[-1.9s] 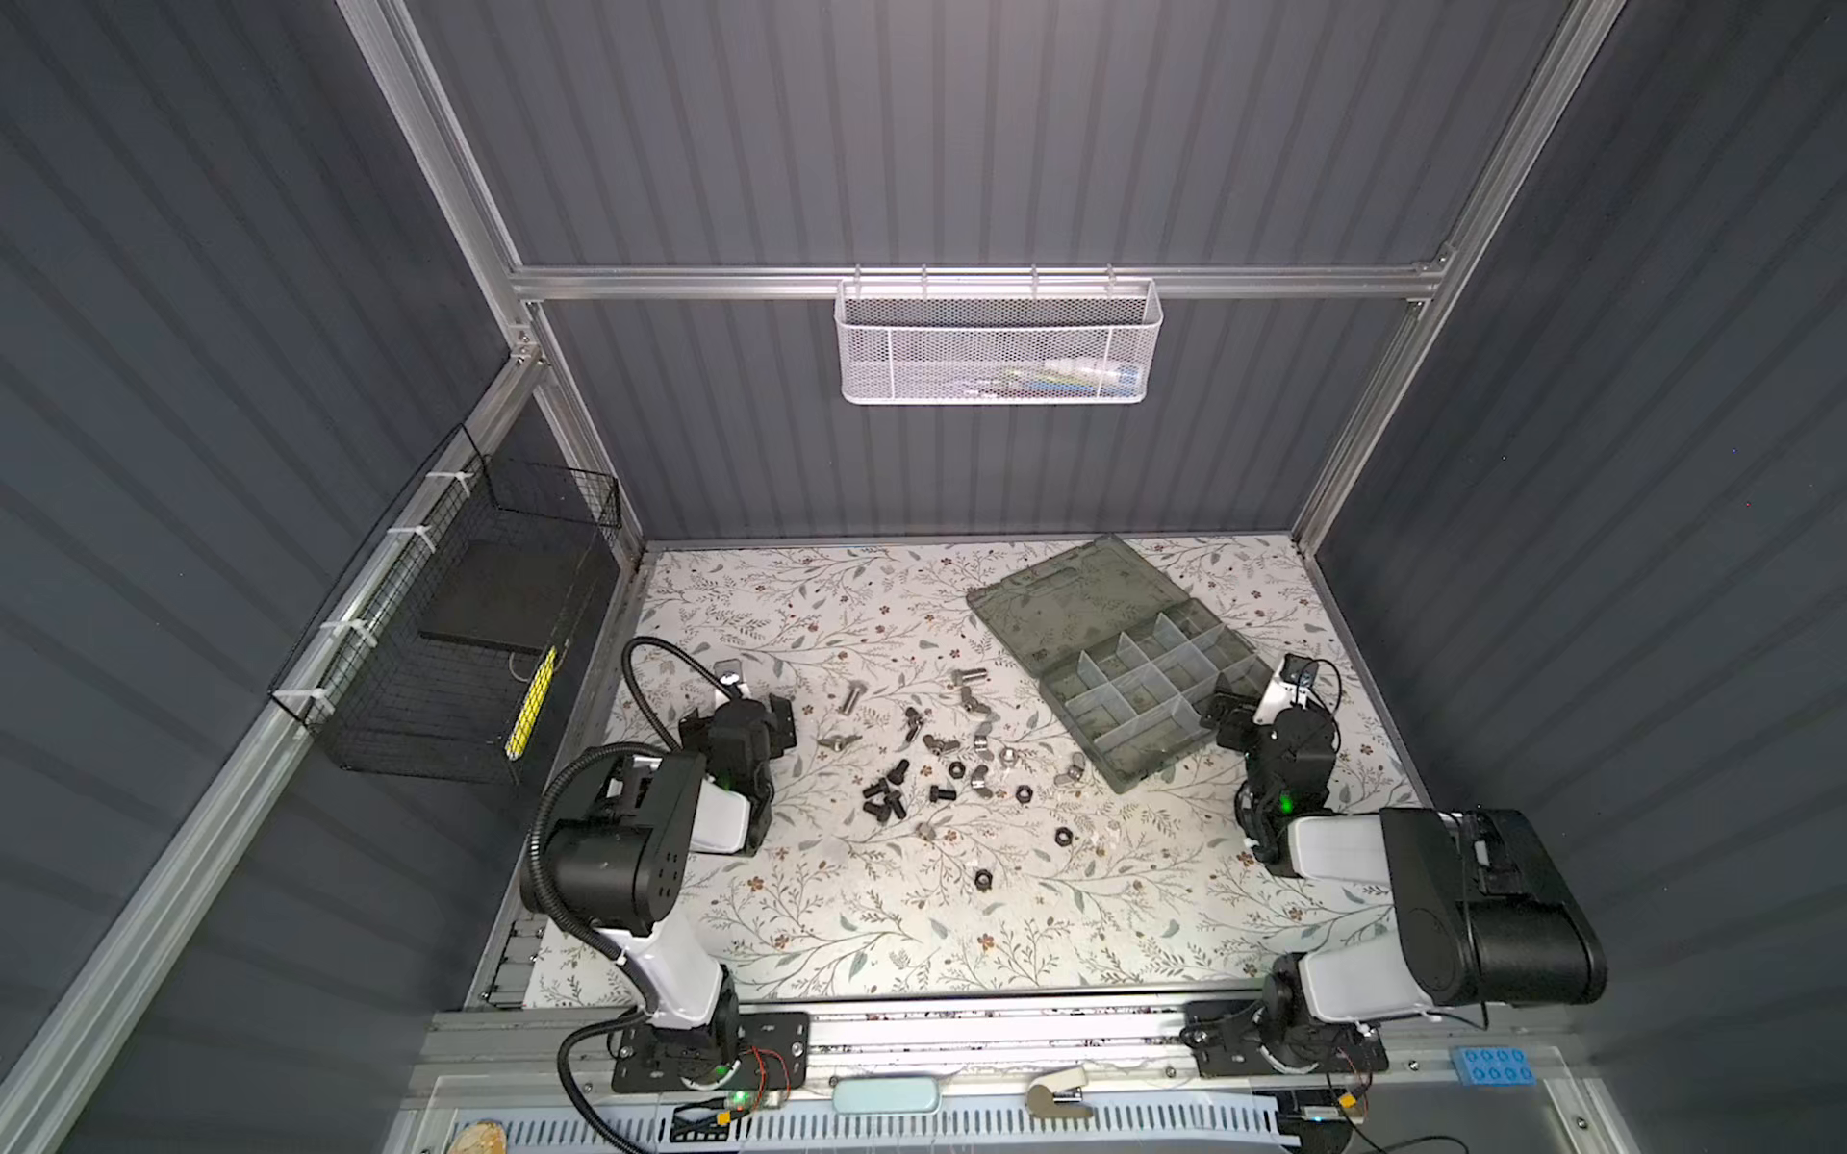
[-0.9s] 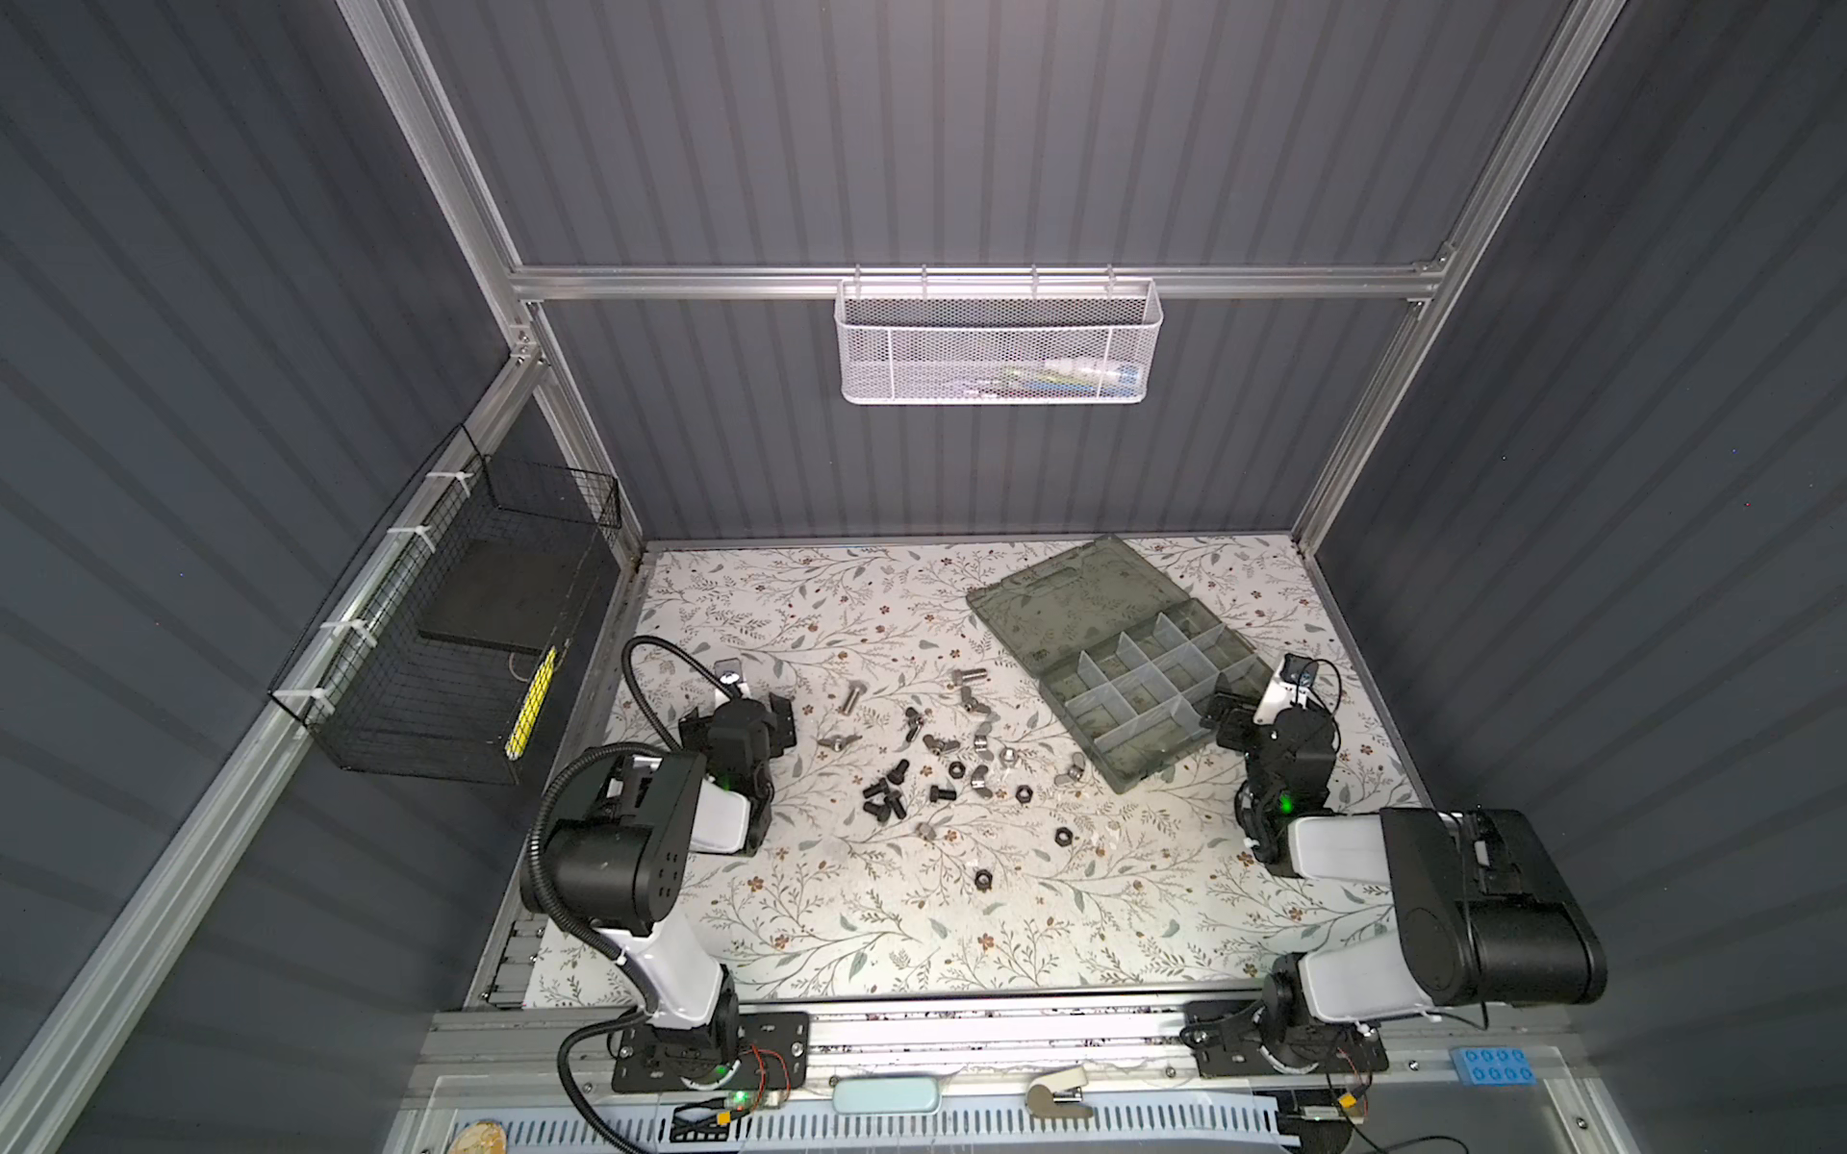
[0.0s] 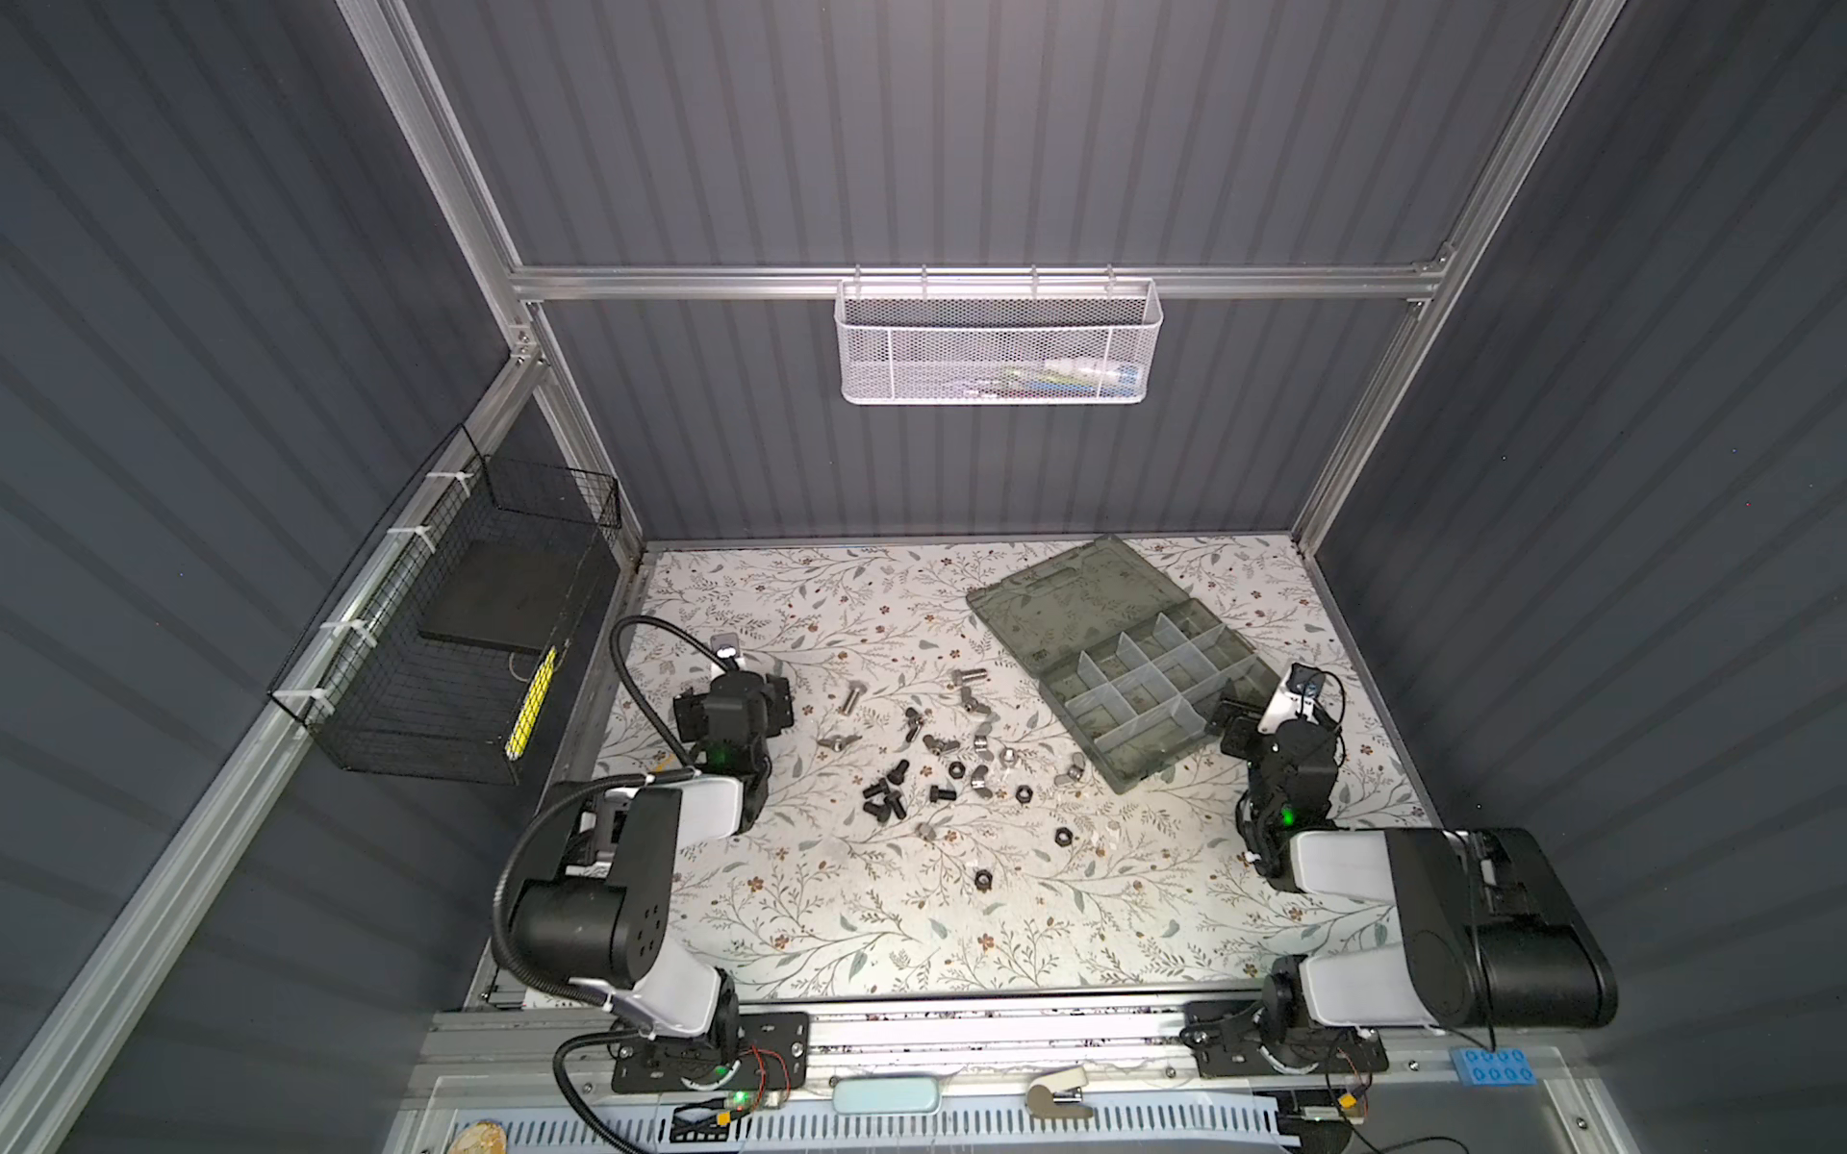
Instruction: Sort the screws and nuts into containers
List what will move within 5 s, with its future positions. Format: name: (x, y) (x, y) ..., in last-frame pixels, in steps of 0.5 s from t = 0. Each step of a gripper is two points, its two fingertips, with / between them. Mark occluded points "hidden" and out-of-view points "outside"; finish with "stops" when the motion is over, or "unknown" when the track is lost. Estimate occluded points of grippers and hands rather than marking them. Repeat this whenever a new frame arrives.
robot's left gripper: (697, 692)/(768, 680) (750, 639)/(822, 622) (785, 717)/(847, 689) (869, 716)/(924, 706) (931, 730)/(987, 742) stops
robot's right gripper: (1226, 682)/(1301, 701) (1254, 667)/(1320, 700) (1140, 650)/(1209, 667) (1062, 739)/(1119, 751) (1050, 748)/(1090, 760) (1058, 757)/(1090, 767) (1063, 760)/(1082, 766) (1059, 759)/(1074, 763) (1047, 735)/(1062, 739) (1040, 758)/(1074, 768) (1037, 766)/(1068, 774)

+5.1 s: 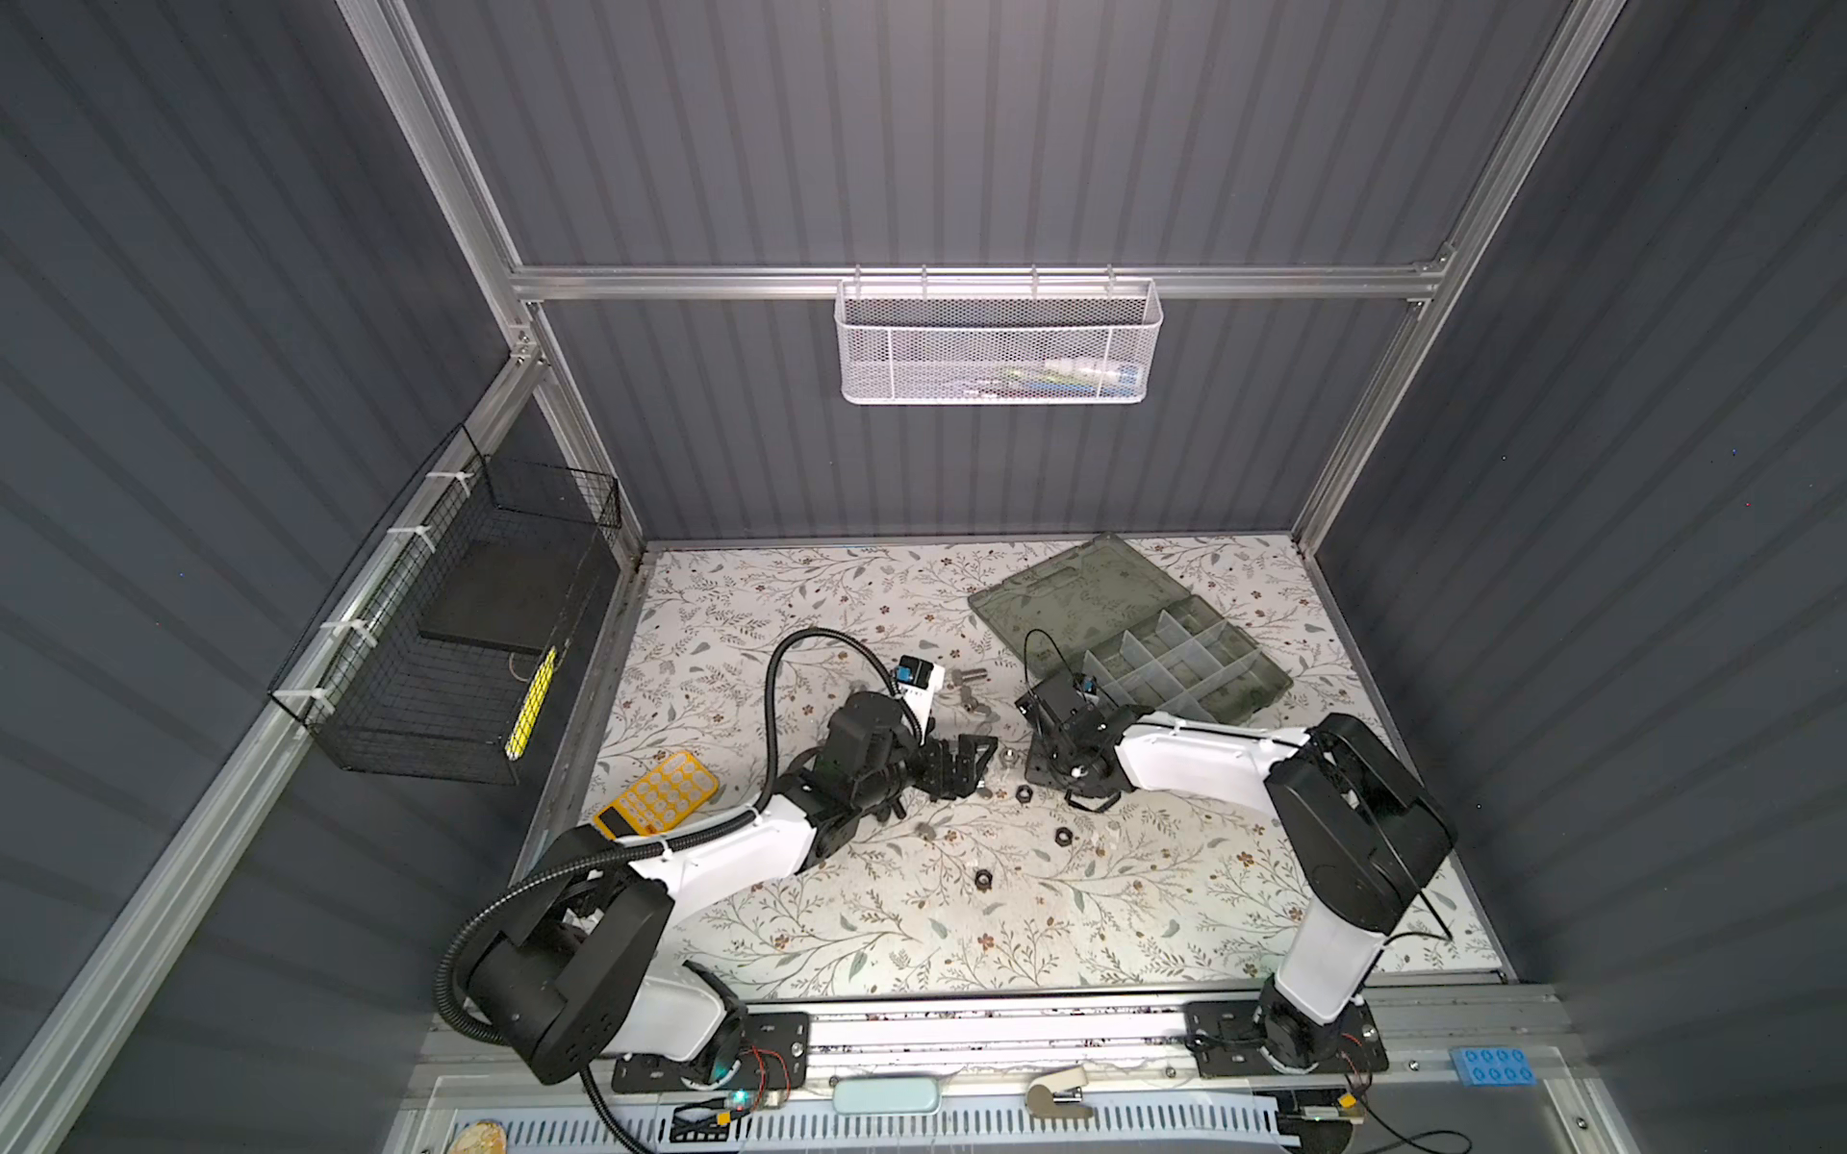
robot's left gripper: (937, 724)/(996, 744) (937, 724)/(996, 744) (937, 724)/(996, 744) (937, 722)/(996, 743) (948, 722)/(1004, 748) (995, 750)/(1046, 792) (991, 748)/(1043, 791) (987, 746)/(1040, 788) (939, 721)/(1003, 754) (873, 709)/(939, 718) (870, 709)/(934, 714)
robot's right gripper: (1038, 764)/(1068, 772) (1039, 756)/(1064, 760) (1050, 761)/(1059, 762) (1048, 751)/(1060, 752) (1068, 692)/(1080, 694) (1109, 687)/(1120, 690) (1093, 699)/(1109, 703) (1089, 699)/(1116, 706) (1069, 683)/(1116, 692) (997, 699)/(1037, 702) (964, 728)/(992, 729)

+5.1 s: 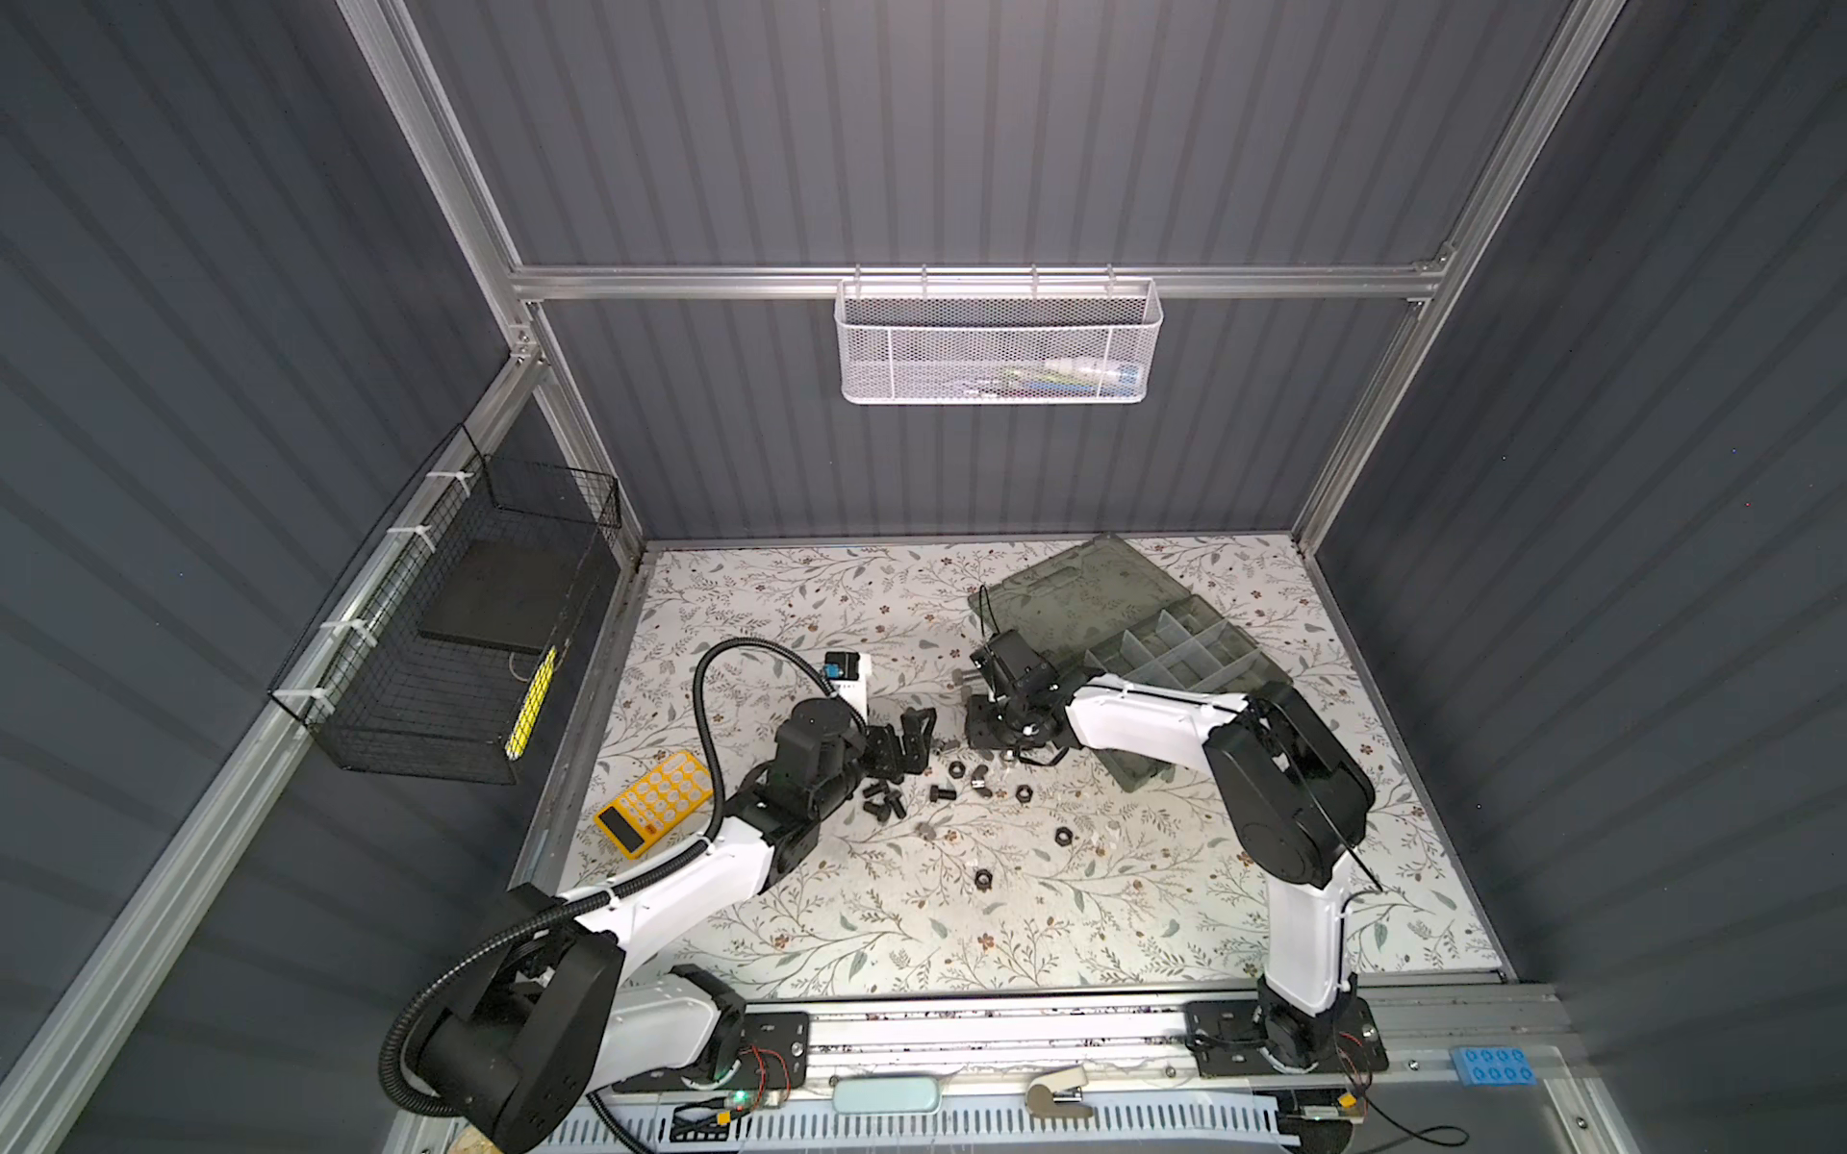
robot's left gripper: (870, 710)/(934, 714) (871, 710)/(935, 715) (888, 707)/(948, 716) (945, 727)/(996, 751) (991, 747)/(1037, 784) (990, 746)/(1036, 784) (983, 739)/(1031, 776) (905, 711)/(961, 722) (879, 707)/(929, 703) stops
robot's right gripper: (963, 730)/(990, 731) (965, 740)/(982, 741) (975, 735)/(987, 736) (1039, 682)/(1051, 684) (1108, 703)/(1121, 706) (1096, 711)/(1108, 714) (1085, 703)/(1112, 711) (1024, 659)/(1066, 660) (951, 676)/(987, 668) (948, 707)/(978, 699) (955, 705)/(974, 700)

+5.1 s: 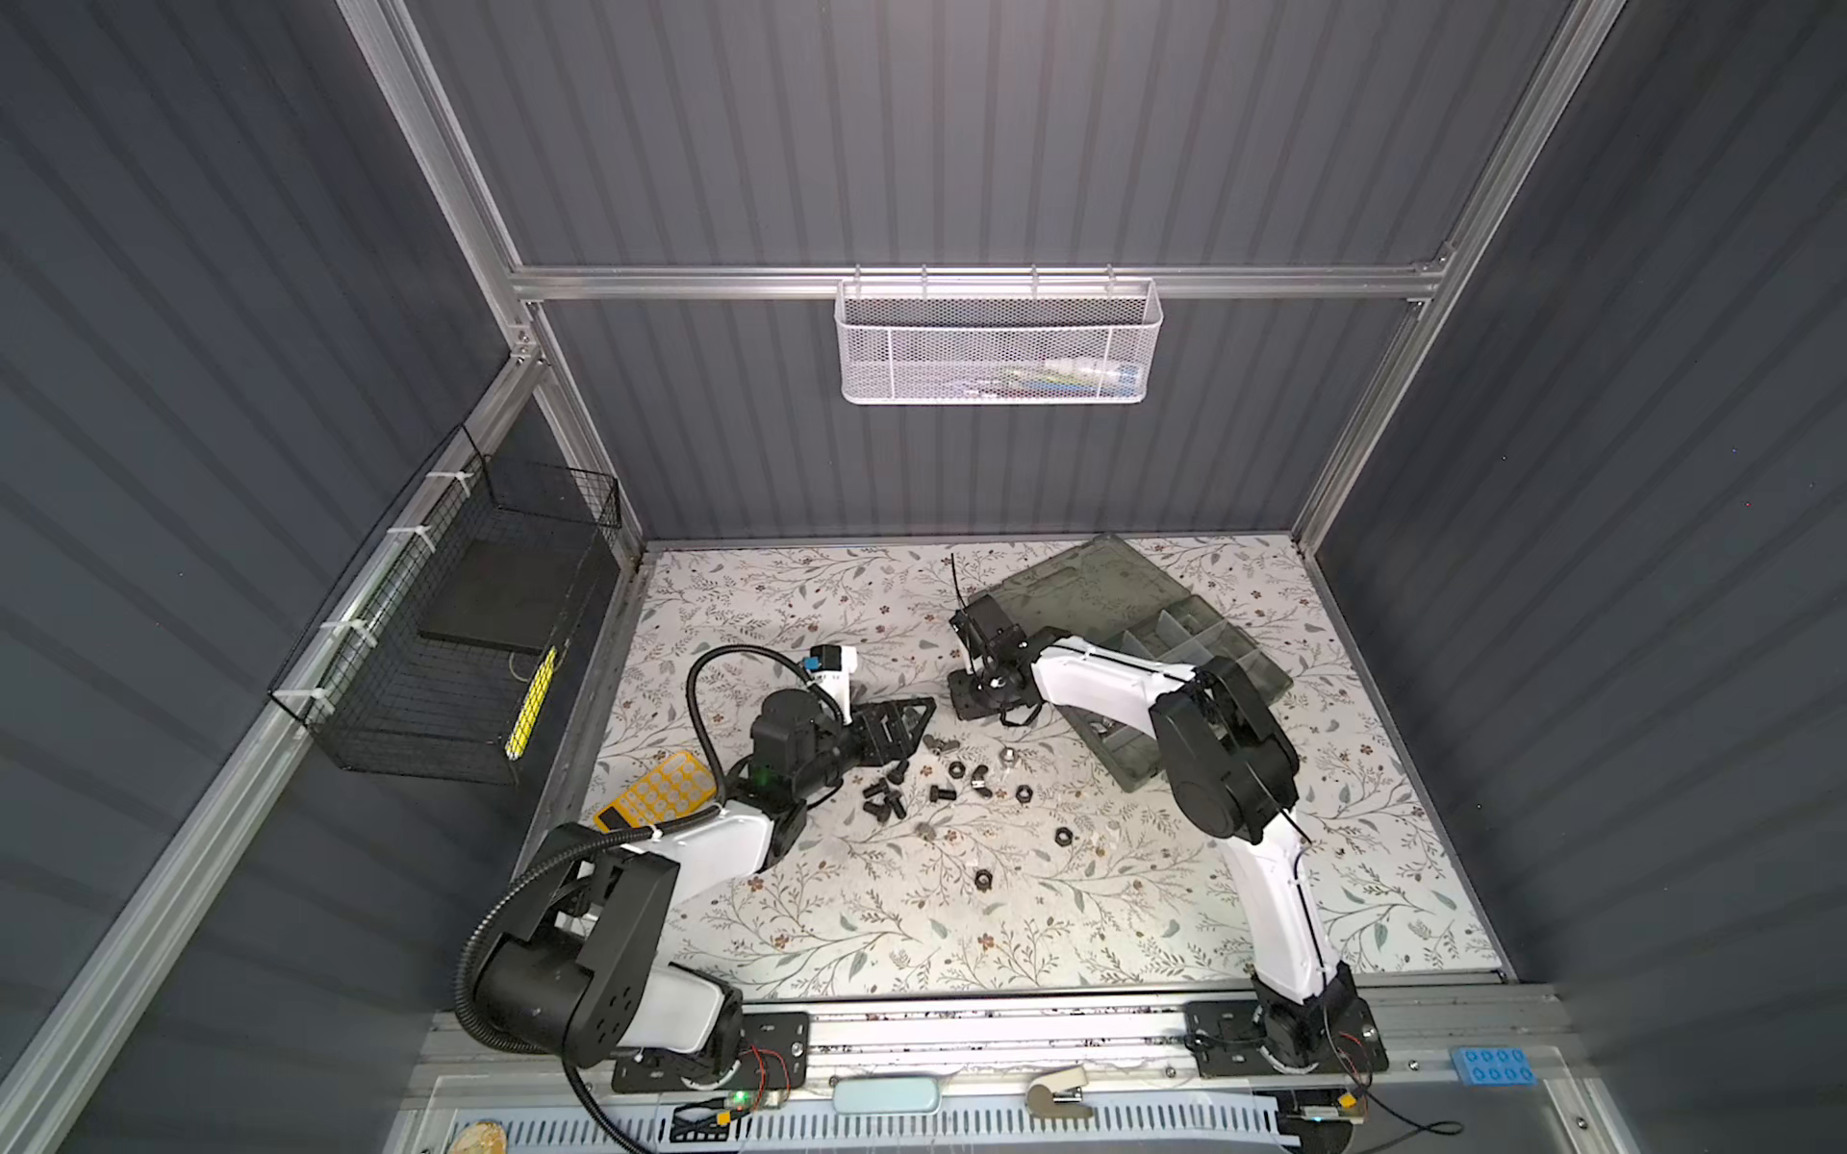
robot's left gripper: (886, 708)/(932, 703) (896, 707)/(940, 705) (956, 723)/(997, 739) (997, 746)/(1041, 783) (1002, 749)/(1048, 791) (994, 748)/(1042, 789) (981, 732)/(1035, 772) (946, 718)/(1008, 749) (901, 690)/(972, 685) (915, 735)/(967, 705) (917, 751)/(947, 723)
robot's right gripper: (957, 704)/(973, 700) (967, 712)/(980, 709) (995, 688)/(1008, 687) (1077, 688)/(1091, 690) (1097, 696)/(1110, 699) (1089, 702)/(1114, 707) (1084, 689)/(1116, 695) (1058, 684)/(1103, 688) (1026, 717)/(1090, 709) stops

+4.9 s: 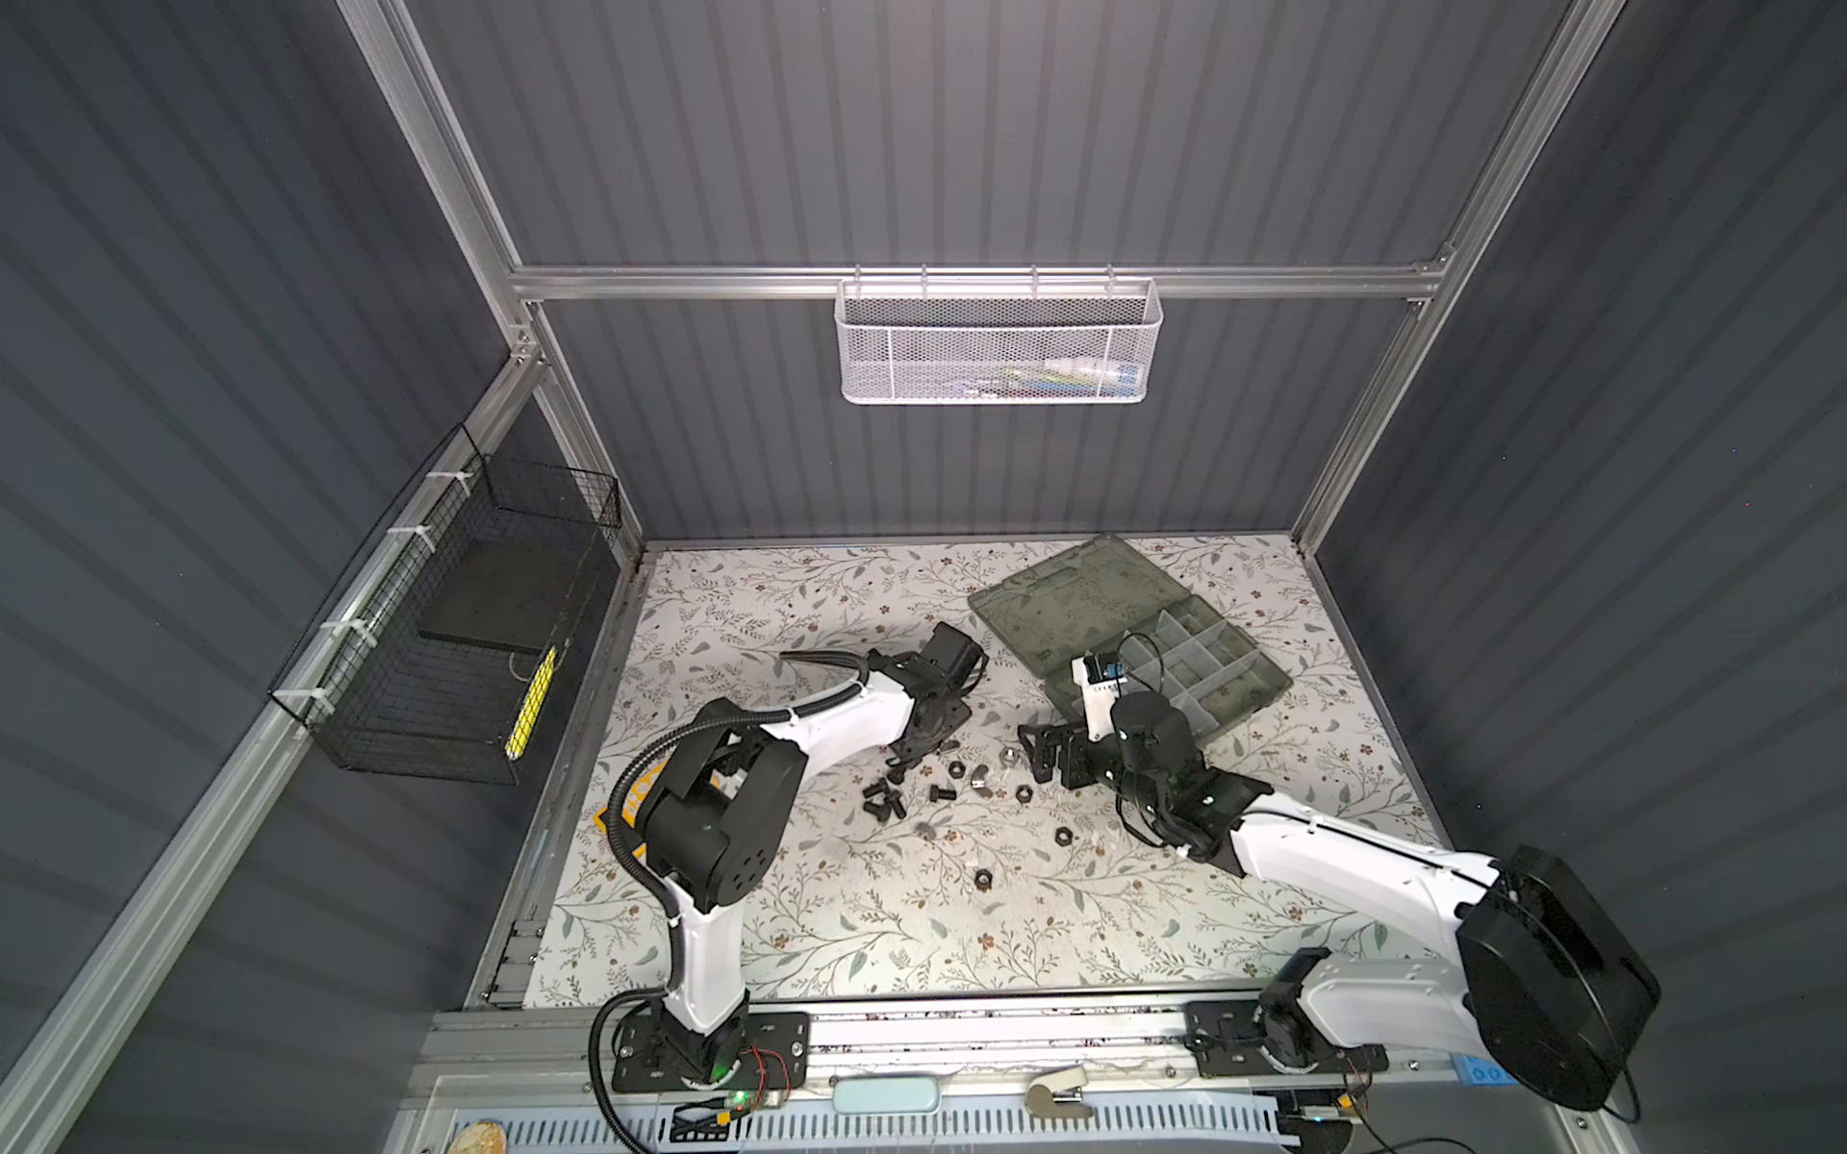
robot's left gripper: (915, 746)/(948, 716) (925, 751)/(952, 726) (926, 751)/(948, 733) (938, 749)/(955, 740) (945, 745)/(957, 742) (969, 742)/(980, 742) (1017, 730)/(1028, 731) (1085, 685)/(1096, 687) (1103, 702)/(1114, 705) stops
robot's right gripper: (1019, 731)/(1081, 716) (1021, 728)/(1084, 716) (1025, 726)/(1089, 715) (1030, 724)/(1095, 714) (1032, 721)/(1098, 712) (1055, 708)/(1123, 703) (1115, 691)/(1182, 702) (1143, 689)/(1208, 709) stops

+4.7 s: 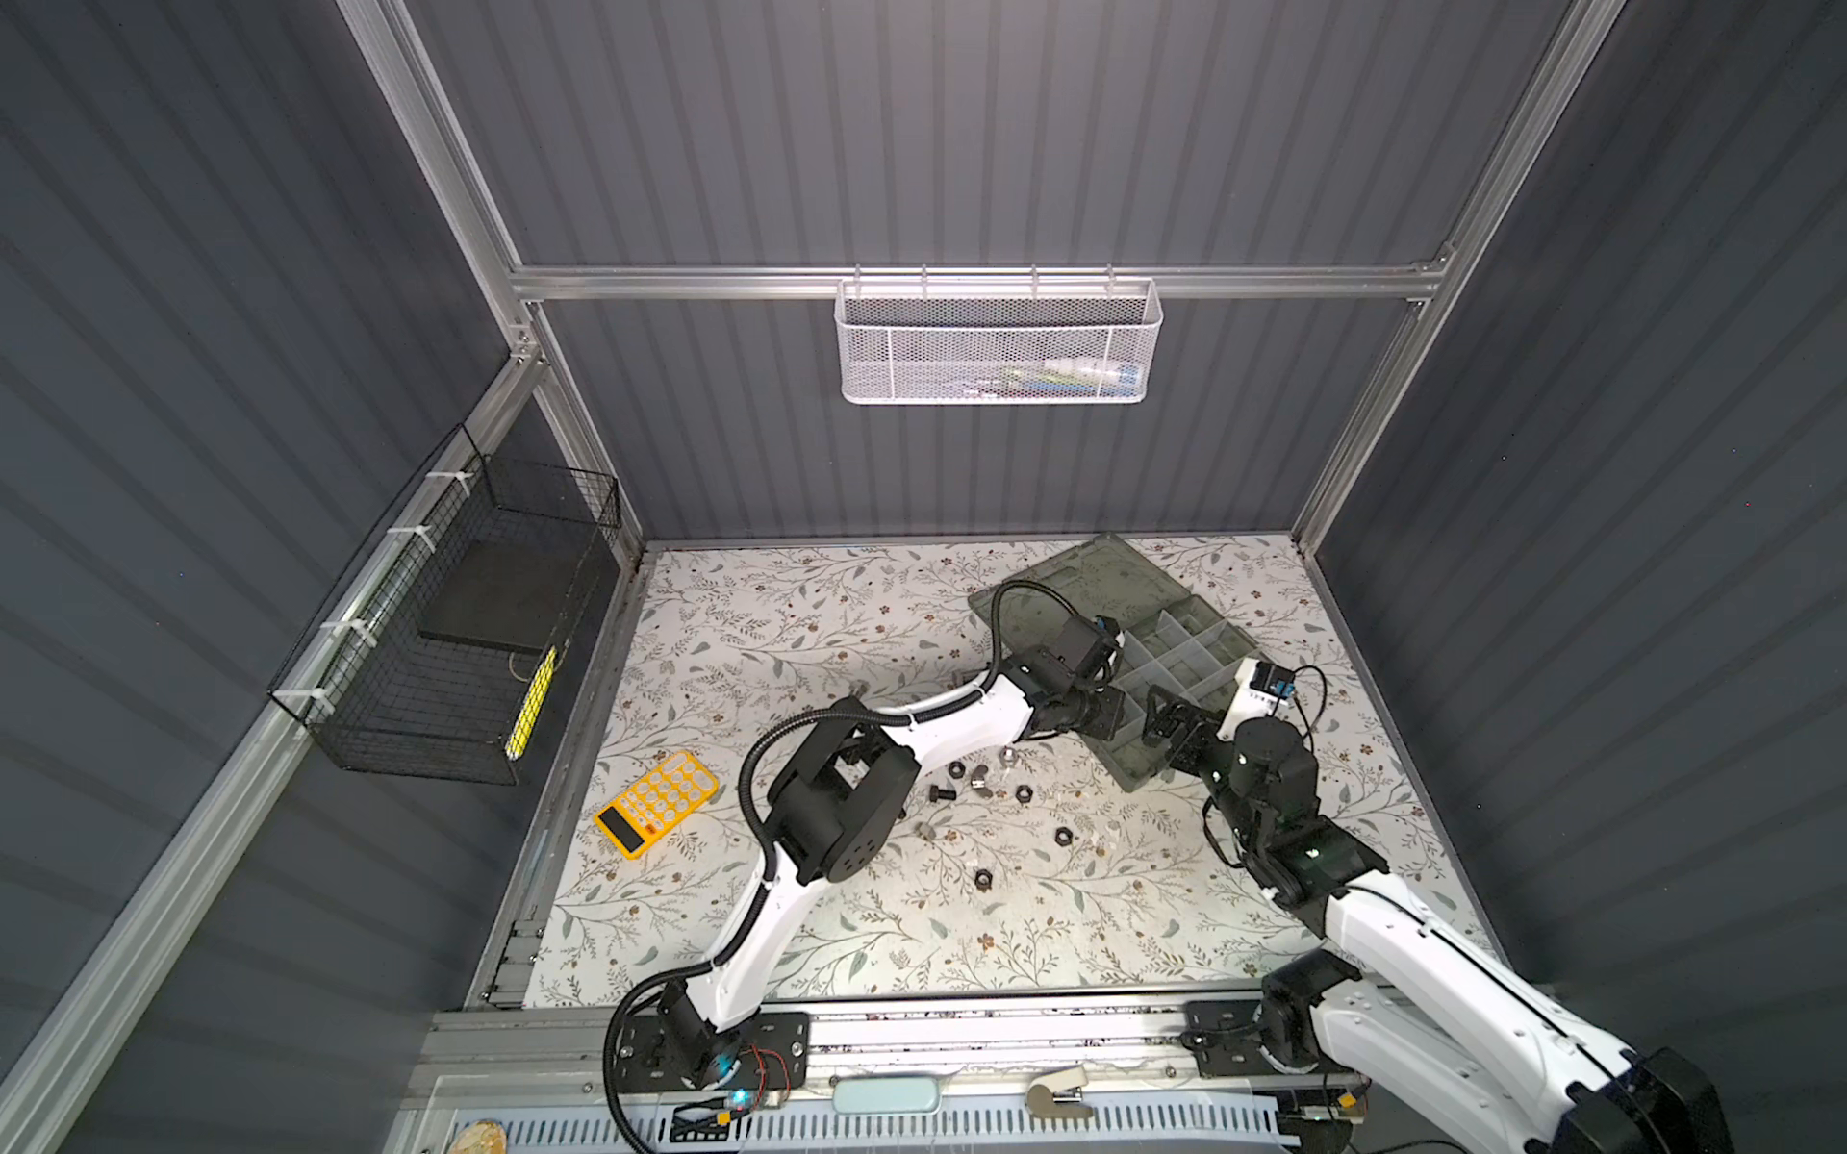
robot's left gripper: (1102, 710)/(1123, 716) (1082, 694)/(1122, 709) (1020, 651)/(1090, 677) (914, 674)/(988, 695) (833, 740)/(908, 734) (840, 775)/(908, 759) (851, 777)/(916, 758) (856, 782)/(919, 758) (876, 735)/(940, 712) (923, 663)/(980, 632) (982, 605)/(1028, 560)
robot's right gripper: (1153, 689)/(1216, 712) (1153, 689)/(1216, 712) (1150, 689)/(1212, 711) (1074, 711)/(1135, 717) (983, 749)/(1024, 741) (958, 777)/(988, 768) (964, 781)/(981, 774) (971, 778)/(985, 773) (990, 759)/(1003, 754) (1052, 625)/(1066, 627) (1099, 647)/(1113, 652)

